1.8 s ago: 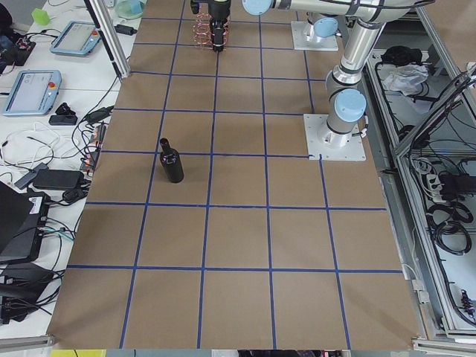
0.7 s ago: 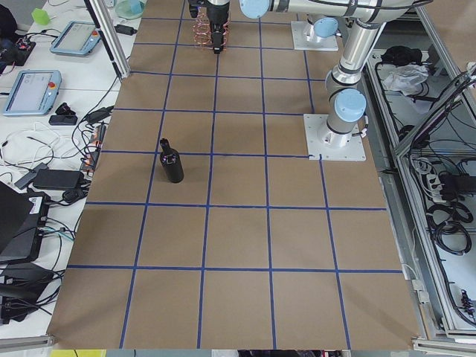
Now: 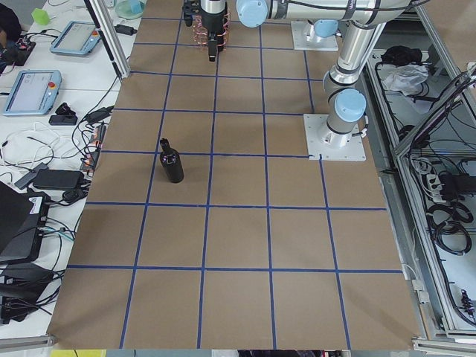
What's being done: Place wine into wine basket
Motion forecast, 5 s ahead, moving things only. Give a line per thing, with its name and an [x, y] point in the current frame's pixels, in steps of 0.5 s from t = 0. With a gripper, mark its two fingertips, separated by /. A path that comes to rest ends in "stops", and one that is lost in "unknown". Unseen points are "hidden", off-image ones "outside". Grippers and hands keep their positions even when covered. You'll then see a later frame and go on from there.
dark wine bottle: [172, 164] [172, 164] [172, 164] [172, 164] [172, 164] [172, 164] [172, 164] [172, 164] [173, 153] [177, 129] [198, 97]
robot's left gripper: [212, 62]/[212, 46] [198, 87]/[200, 70] [187, 119]/[191, 100] [170, 140]/[176, 120] [160, 151]/[167, 132] [159, 156]/[165, 138] [161, 156]/[165, 141] [164, 154]/[167, 145] [165, 148]/[167, 141] [171, 115]/[173, 108] [193, 79]/[194, 73]

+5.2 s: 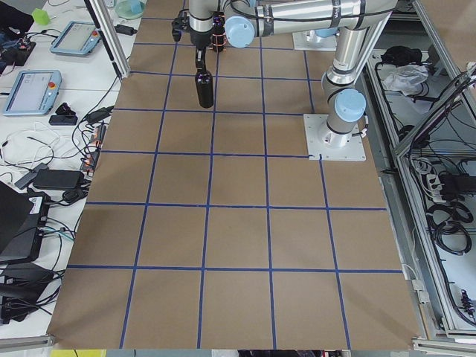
dark wine bottle: [205, 86] [221, 79] [232, 75] [234, 77] stops
robot's left gripper: [201, 72]/[202, 66] [222, 61]/[222, 56] [230, 62]/[231, 57] [231, 64]/[232, 59] [232, 63]/[234, 53] [224, 45]/[226, 30] [214, 54]/[213, 38] [215, 60]/[213, 44] [222, 62]/[220, 48] [224, 62]/[222, 48] [223, 72]/[221, 57]
robot's right gripper: outside outside outside outside outside outside outside [238, 26]/[243, 15] [241, 52]/[245, 40] [240, 60]/[245, 48] [239, 64]/[244, 52]

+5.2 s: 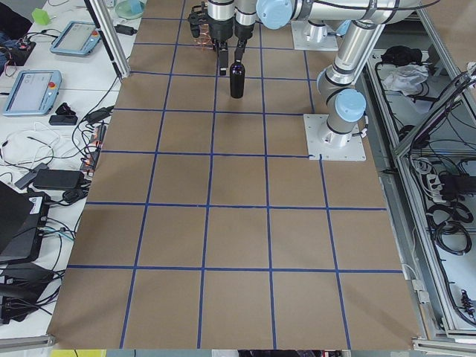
dark wine bottle: [237, 77] [237, 77] [237, 77] [237, 77] [237, 77] [237, 77] [237, 77] [237, 78] [239, 64] [241, 37] [242, 16]
robot's right gripper: [239, 64]/[243, 52] [235, 62]/[238, 52] [233, 62]/[237, 52] [234, 63]/[238, 53] [235, 63]/[238, 55] [237, 64]/[239, 58] [237, 64]/[240, 58] [239, 64]/[240, 60] [242, 53]/[243, 48] [244, 21]/[245, 17] outside

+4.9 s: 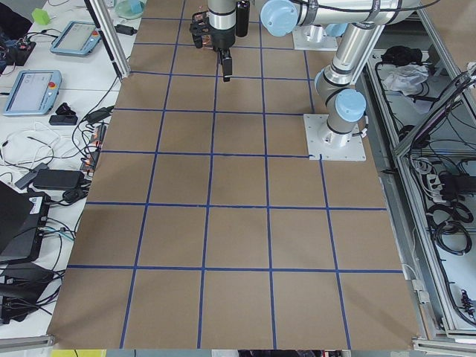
robot's left gripper: [226, 82]/[222, 65] [227, 71]/[225, 54] [230, 59]/[230, 44] [231, 57]/[231, 42] [233, 61]/[233, 46] [233, 62]/[233, 47] [232, 62]/[232, 47] [231, 63]/[231, 48] stops

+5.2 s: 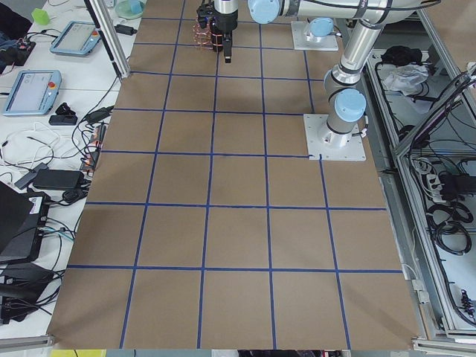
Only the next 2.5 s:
robot's right gripper: outside [220, 1]/outside [219, 1]/outside outside outside outside

